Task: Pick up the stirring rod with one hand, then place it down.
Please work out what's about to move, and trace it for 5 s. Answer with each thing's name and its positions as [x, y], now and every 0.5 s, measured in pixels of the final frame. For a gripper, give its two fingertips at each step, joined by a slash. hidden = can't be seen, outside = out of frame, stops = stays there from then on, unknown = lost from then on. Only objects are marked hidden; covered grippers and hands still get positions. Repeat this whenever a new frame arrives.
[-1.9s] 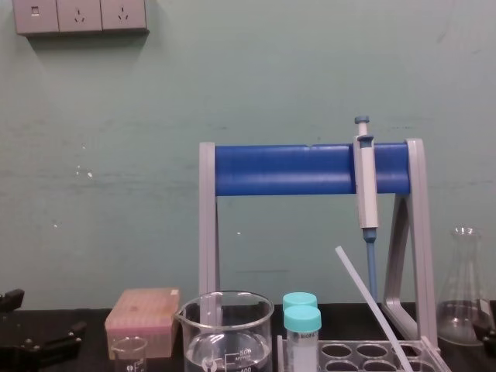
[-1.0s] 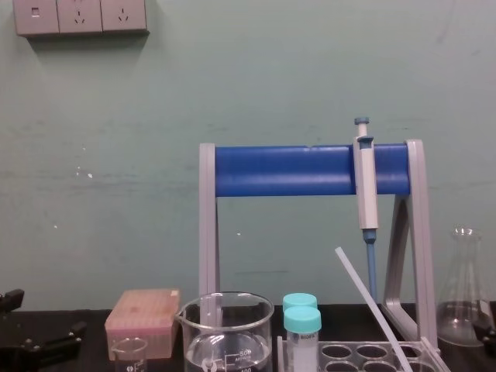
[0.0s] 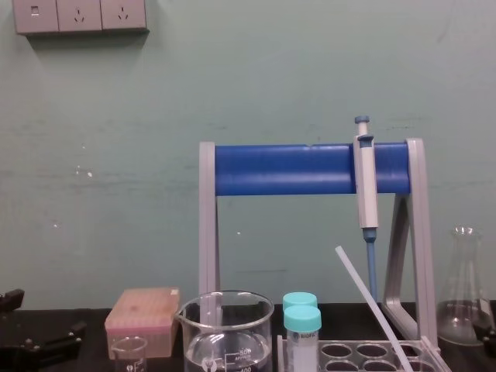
white stirring rod: [385, 329] [385, 329] [385, 329] [385, 329] [385, 329] [385, 329] [385, 329] [385, 328] [385, 312] [378, 231] [382, 207]
right gripper: [477, 328]/[494, 298] [442, 280]/[481, 247] [397, 253]/[445, 219] [352, 270]/[391, 241] [330, 289]/[364, 267] [334, 288]/[362, 271] [338, 287]/[359, 275] [343, 286]/[357, 278] [348, 267]/[358, 262] [348, 179]/[359, 175] [356, 151]/[367, 147]

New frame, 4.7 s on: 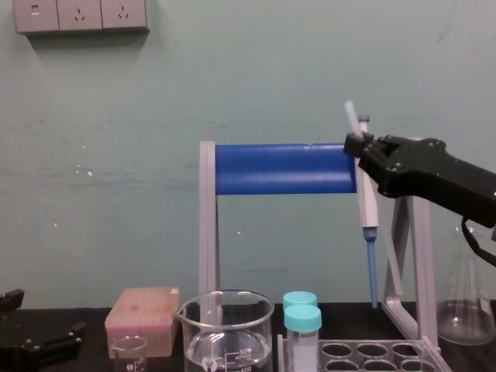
white stirring rod: [375, 199] [386, 212] [398, 226] [407, 236] [407, 236] [407, 236] [407, 236] [407, 236] [407, 236] [407, 236] [407, 249]
right gripper: [348, 144]/[360, 140] [361, 156]/[373, 152] [373, 168]/[386, 164] [384, 177]/[396, 173] [383, 177]/[395, 173] [383, 177]/[395, 173] [383, 177]/[395, 173] [383, 177]/[395, 173] [383, 177]/[395, 173] [383, 177]/[395, 173] [381, 189]/[394, 184]

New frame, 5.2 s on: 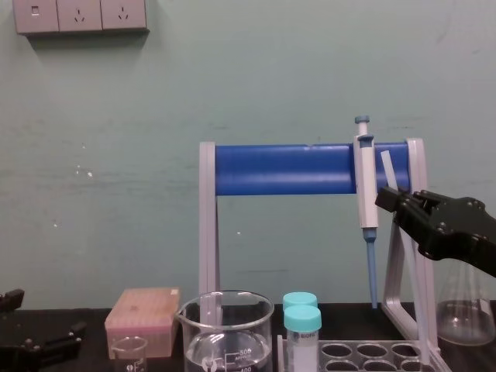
white stirring rod: [407, 257] [403, 268] [398, 281] [389, 299] [388, 306] [387, 312] [386, 320] [386, 327] stops
right gripper: [381, 197]/[393, 192] [378, 208]/[390, 204] [372, 222]/[385, 218] [360, 242]/[373, 237] [357, 251]/[369, 246] [353, 259]/[365, 254] [346, 266]/[363, 258] [337, 267]/[365, 251] [350, 229]/[390, 214] [403, 226]/[451, 220] [445, 303]/[494, 297]

